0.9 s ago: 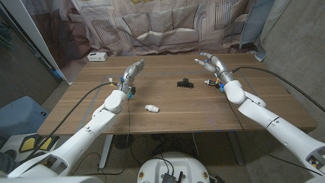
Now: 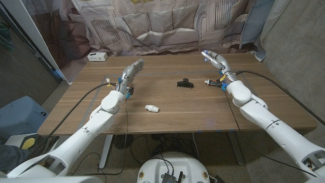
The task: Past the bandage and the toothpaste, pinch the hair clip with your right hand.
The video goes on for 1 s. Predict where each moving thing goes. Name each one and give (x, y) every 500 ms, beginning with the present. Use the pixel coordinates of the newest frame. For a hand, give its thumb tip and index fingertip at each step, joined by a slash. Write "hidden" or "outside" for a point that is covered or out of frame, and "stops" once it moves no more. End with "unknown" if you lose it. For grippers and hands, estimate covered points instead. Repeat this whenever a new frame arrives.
right robot hand: (202, 53)/(205, 51) (210, 53)/(210, 55) (216, 54)/(213, 56)

